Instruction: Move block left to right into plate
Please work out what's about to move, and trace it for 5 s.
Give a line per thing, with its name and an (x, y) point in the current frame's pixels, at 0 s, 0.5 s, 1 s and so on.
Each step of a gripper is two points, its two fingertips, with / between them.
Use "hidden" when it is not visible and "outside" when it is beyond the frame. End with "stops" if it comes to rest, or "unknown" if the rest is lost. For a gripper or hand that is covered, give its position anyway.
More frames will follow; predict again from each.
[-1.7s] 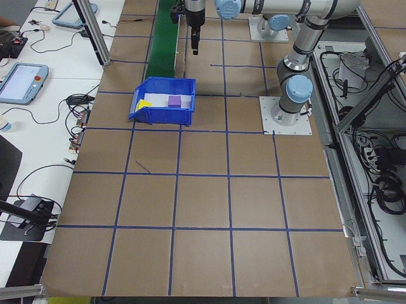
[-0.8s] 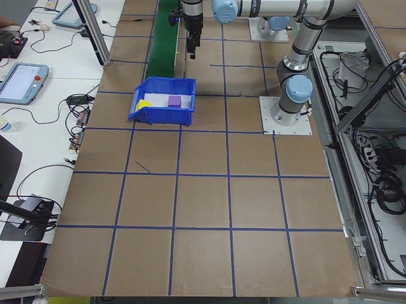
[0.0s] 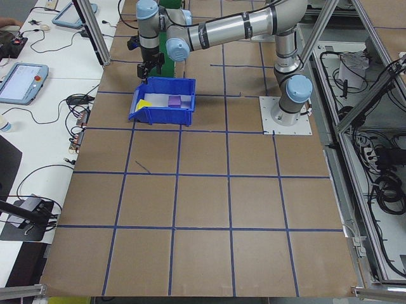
yellow block: (143, 106) (143, 106) (143, 106) (143, 106) (143, 106) (143, 107) (143, 107) (145, 100) (149, 88) (156, 67) (158, 65)
robot's left gripper: (147, 82)/(159, 73) (136, 91)/(150, 85) (136, 98)/(151, 92) (135, 100)/(150, 94) (137, 105)/(151, 100) (139, 105)/(143, 104) (140, 104)/(142, 103) (140, 97)/(142, 97) (148, 82)/(149, 81) (154, 60)/(155, 60) (156, 57)/(159, 56)

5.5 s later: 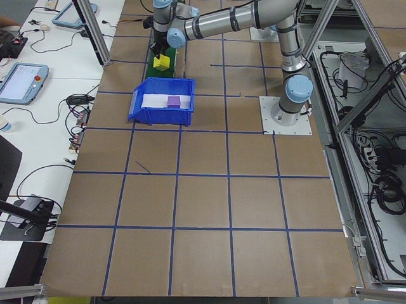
yellow block: (161, 63) (162, 63) (163, 63) (164, 63) (164, 59) (165, 56) (165, 52) (165, 48) (166, 44) (166, 40) (167, 37)
purple block: (174, 102) (174, 102) (174, 102) (174, 102) (174, 102) (174, 102) (174, 102) (173, 102) (173, 102) (170, 95) (163, 77)
robot's left gripper: (158, 59)/(164, 55) (158, 58)/(164, 55) (156, 58)/(167, 51) (156, 57)/(168, 50) (155, 57)/(167, 49) (152, 73)/(162, 63) (160, 96)/(166, 83) (167, 108)/(170, 94) (174, 107)/(174, 104) (170, 100)/(170, 98) (160, 78)/(160, 76)

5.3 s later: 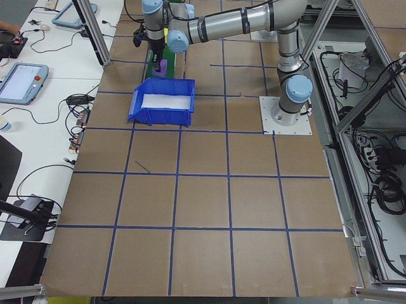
yellow block: (167, 35) (167, 32) (168, 29) (168, 27) (169, 24) (169, 21) (170, 18) (170, 15) (170, 12) (171, 10) (171, 8)
purple block: (160, 68) (160, 67) (160, 66) (161, 65) (161, 61) (162, 57) (162, 54) (163, 50) (163, 47) (164, 44) (164, 40)
robot's left gripper: (159, 69)/(160, 67) (158, 65)/(159, 62) (158, 71)/(161, 60) (160, 69)/(163, 57) (165, 61)/(167, 49) (186, 53)/(187, 41) (193, 48)/(194, 36) stops
robot's right gripper: outside outside outside outside outside outside outside outside outside (167, 1)/outside (168, 10)/(171, 7)

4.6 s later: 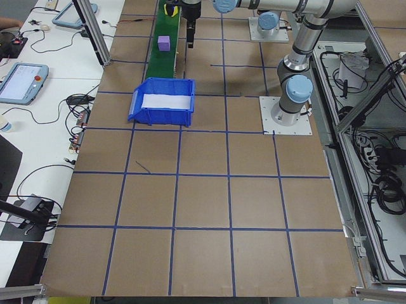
purple block: (164, 43) (164, 39) (165, 36) (166, 32) (166, 29) (166, 26) (166, 23) (167, 20) (167, 18) (168, 15) (168, 12)
robot's right gripper: (167, 3)/outside (168, 10)/(170, 8) (169, 7)/(170, 6) outside outside outside outside outside outside outside outside

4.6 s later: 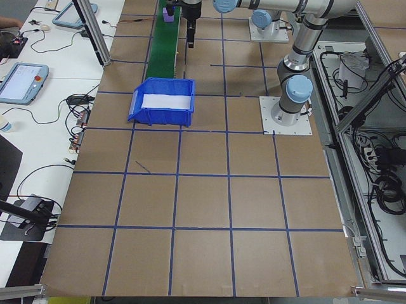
purple block: (168, 15) (168, 12) (169, 9) (170, 6) (170, 5) hidden hidden hidden hidden hidden hidden
robot's right gripper: outside outside outside (170, 8)/(171, 5) (169, 4)/(170, 2) outside outside outside outside outside outside

